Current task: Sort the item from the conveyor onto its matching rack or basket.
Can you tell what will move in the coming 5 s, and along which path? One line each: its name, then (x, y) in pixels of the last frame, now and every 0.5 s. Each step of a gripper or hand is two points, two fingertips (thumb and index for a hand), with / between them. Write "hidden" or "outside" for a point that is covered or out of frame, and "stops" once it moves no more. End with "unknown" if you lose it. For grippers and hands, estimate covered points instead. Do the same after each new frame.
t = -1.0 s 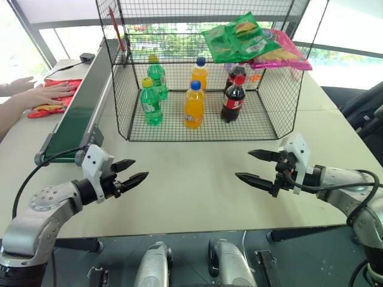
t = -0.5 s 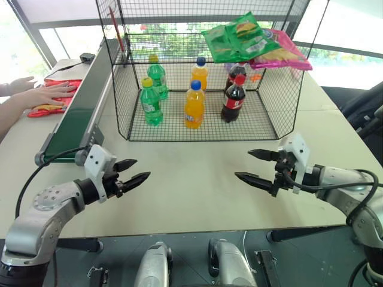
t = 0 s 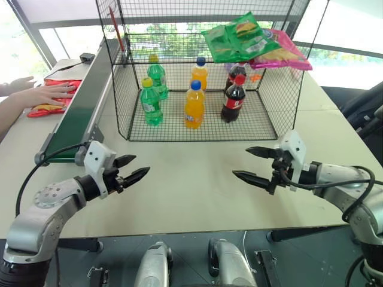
red snack bag: (55, 97) (53, 91) (83, 36) (108, 44) (101, 49) (90, 63) (83, 78) (75, 99) (67, 108) (60, 100) (73, 47)
left gripper: (136, 156)/(150, 167) (137, 154)/(151, 165) (140, 151)/(154, 163) (117, 138)/(133, 152) (65, 108)/(86, 126) (39, 110)/(61, 129) (44, 107)/(39, 118) (55, 111)/(49, 118) (58, 114)/(54, 119) (55, 110)/(52, 114) (67, 56)/(67, 62)
right gripper: (245, 149)/(232, 172) (244, 144)/(230, 167) (243, 142)/(228, 163) (241, 138)/(227, 159) (238, 130)/(225, 151) (233, 130)/(220, 153) (205, 136)/(191, 160) (211, 133)/(196, 157) (215, 130)/(199, 153) (218, 127)/(202, 150) (242, 111)/(223, 132)
hand on the right: (68, 83)/(75, 88) (57, 73)/(65, 79) (73, 17)/(85, 17) (83, 35)/(95, 35) (29, 49)/(35, 43) outside outside outside outside outside outside

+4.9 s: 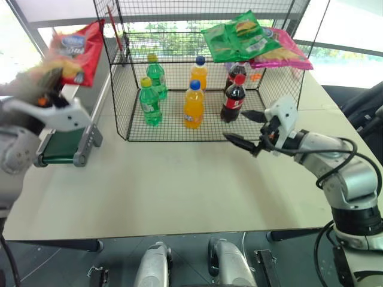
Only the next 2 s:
red snack bag: (66, 57) (102, 6) (163, 31) (161, 39) (172, 41)
left gripper: (60, 69)/(59, 74) (93, 6)/(96, 12) (147, 16)/(145, 22) (136, 29)/(141, 39) (166, 22)/(157, 41)
right gripper: (241, 112)/(223, 133) (245, 104)/(227, 125) (255, 104)/(233, 123) (272, 97)/(249, 115) (280, 90)/(256, 109)

